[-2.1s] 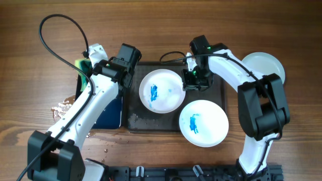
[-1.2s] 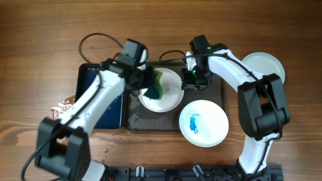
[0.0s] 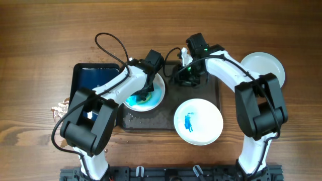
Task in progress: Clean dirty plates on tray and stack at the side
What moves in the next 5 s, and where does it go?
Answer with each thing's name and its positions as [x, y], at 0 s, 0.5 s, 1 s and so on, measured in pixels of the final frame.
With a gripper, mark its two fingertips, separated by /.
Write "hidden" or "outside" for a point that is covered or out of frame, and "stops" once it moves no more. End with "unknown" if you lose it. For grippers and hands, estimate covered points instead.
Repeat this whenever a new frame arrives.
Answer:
white plate with blue stain: [143, 90] [143, 90] [143, 90] [143, 90] [144, 89] [143, 89] [141, 90] [142, 89] [143, 87] [152, 86] [159, 87]
green and yellow sponge: [142, 96] [142, 96] [142, 96] [138, 97] [140, 96] [143, 96] [144, 99] [142, 96] [135, 96] [113, 94] [100, 93]
robot's left gripper: [135, 90]/[136, 90] [136, 90]/[136, 90] [136, 90]/[136, 90] [135, 90]/[135, 90] [130, 92]/[130, 92] [163, 87]/[163, 87] [142, 92]/[142, 92] [137, 86]/[137, 86] [130, 87]/[130, 87] [104, 86]/[104, 86] [91, 91]/[99, 87]
robot's right gripper: [169, 83]/[178, 84] [165, 78]/[173, 81] [159, 84]/[166, 86] [162, 87]/[162, 87] [162, 88]/[162, 88] [165, 88]/[165, 88] [161, 91]/[161, 91] [162, 91]/[162, 91] [162, 92]/[163, 92] [177, 90]/[177, 90] [181, 88]/[182, 88]

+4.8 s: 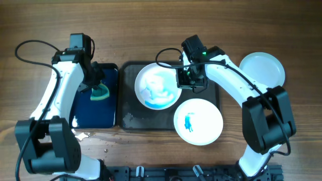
white plate with blue stain: [158, 86] [159, 89] [141, 82] [118, 75] [98, 70] [90, 69] [90, 72] [134, 63] [178, 54] [220, 51] [255, 72]
robot's left gripper: [94, 83]/[94, 83] [78, 94]/[99, 82] [64, 90]/[87, 72] [36, 109]/[50, 82] [38, 110]/[52, 83] [38, 110]/[52, 84] [37, 111]/[51, 83] [38, 110]/[52, 83] [38, 110]/[52, 83] [68, 94]/[83, 78] [85, 86]/[102, 72]
robot's right gripper: [181, 86]/[181, 86] [182, 88]/[182, 88] [161, 74]/[161, 74] [140, 74]/[140, 74] [118, 63]/[118, 63] [103, 51]/[104, 51] [95, 58]/[95, 58] [111, 64]/[111, 63] [155, 38]/[155, 38] [248, 55]/[249, 55] [274, 88]/[274, 88]

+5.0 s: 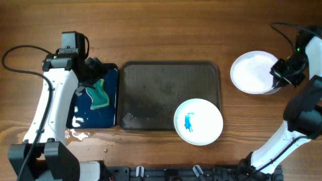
white plate with blue stain: [198, 122] [198, 122] [198, 122] [199, 122] [201, 122] [211, 123] [213, 123] [213, 123] [214, 123] [218, 126] [219, 127]
green and yellow sponge: [98, 94] [98, 94] [98, 94] [98, 94] [103, 95] [113, 95] stops
dark grey tray: [170, 96] [170, 96] [170, 96] [170, 96] [172, 96] [183, 96] stops
dark blue water tub: [92, 96] [92, 96] [92, 96] [93, 96] [96, 96] [106, 95] stops
robot's left gripper: [85, 86]/[102, 72] [85, 87]/[102, 73] [85, 88]/[102, 75] [93, 84]/[93, 84] [116, 94]/[116, 94] [128, 94]/[128, 94] [121, 93]/[128, 90] [112, 82]/[123, 78] stops
robot's right gripper: [274, 88]/[274, 88] [285, 94]/[285, 94] [271, 80]/[276, 84] [252, 47]/[252, 47] [228, 52]/[229, 52] [229, 53]/[229, 53] [227, 55]/[231, 55] [231, 98]/[238, 100] [226, 128]/[237, 134] [232, 128]/[239, 136] [232, 120]/[243, 129]

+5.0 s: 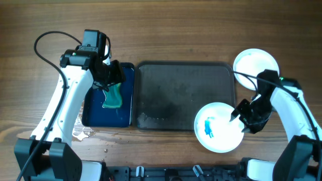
white plate with blue stain: [219, 127] [220, 129] [220, 129] [219, 127] [219, 127] [212, 115] [200, 93] [195, 94] [190, 95] stops
robot's left gripper: [111, 83]/[124, 78] [111, 83]/[124, 78] [111, 83]/[124, 78] [111, 83]/[124, 78] [111, 83]/[124, 78] [111, 84]/[124, 79] [114, 82]/[120, 80] [102, 92]/[115, 88] [111, 88]/[120, 86] [116, 90]/[116, 90] [106, 93]/[122, 89]
robot's right gripper: [231, 121]/[242, 130] [233, 123]/[243, 134] [227, 126]/[237, 136] [236, 114]/[245, 120] [231, 127]/[245, 140] [232, 124]/[235, 127] [223, 104]/[223, 104] [212, 103]/[212, 103] stops

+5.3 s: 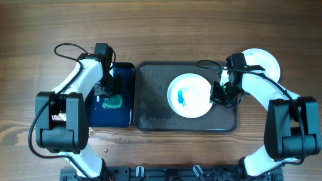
green and yellow sponge: [112, 96] hidden hidden hidden hidden [127, 93] [148, 97] [169, 101] [187, 99] [189, 97] [175, 95]
robot's left gripper: [111, 96]/[119, 94] [113, 87]/[113, 87] [89, 72]/[90, 72] [85, 66]/[85, 66] [112, 86]/[112, 86] [133, 88]/[133, 88] [191, 95]/[191, 95] [172, 100]/[172, 100] [193, 98]/[193, 98] [178, 90]/[178, 90] [192, 111]/[192, 111]

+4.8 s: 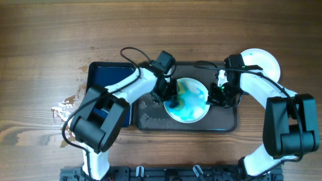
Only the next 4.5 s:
white plate with blue stain: [187, 100] [186, 99] [186, 97] [186, 97] [186, 97] [185, 93] [161, 86] [132, 77] hidden [96, 65]
green and yellow sponge: [176, 96] [174, 93] [171, 89] [148, 87] [114, 96] [112, 92] stops
robot's left gripper: [174, 99]/[174, 99] [197, 103]/[198, 103] [169, 96]/[169, 96] [129, 85]/[129, 85] [102, 98]/[119, 88] [70, 87]/[95, 71] [53, 94]/[74, 73] [36, 103]/[51, 78] [37, 108]/[49, 83] [36, 107]/[47, 81]
robot's right gripper: [208, 103]/[208, 103] [208, 103]/[208, 103] [207, 103]/[207, 103] [207, 103]/[208, 103] [207, 103]/[208, 103] [207, 99]/[207, 100] [191, 86]/[191, 86] [156, 71]/[156, 71] [136, 57]/[136, 57] [102, 48]/[102, 48]

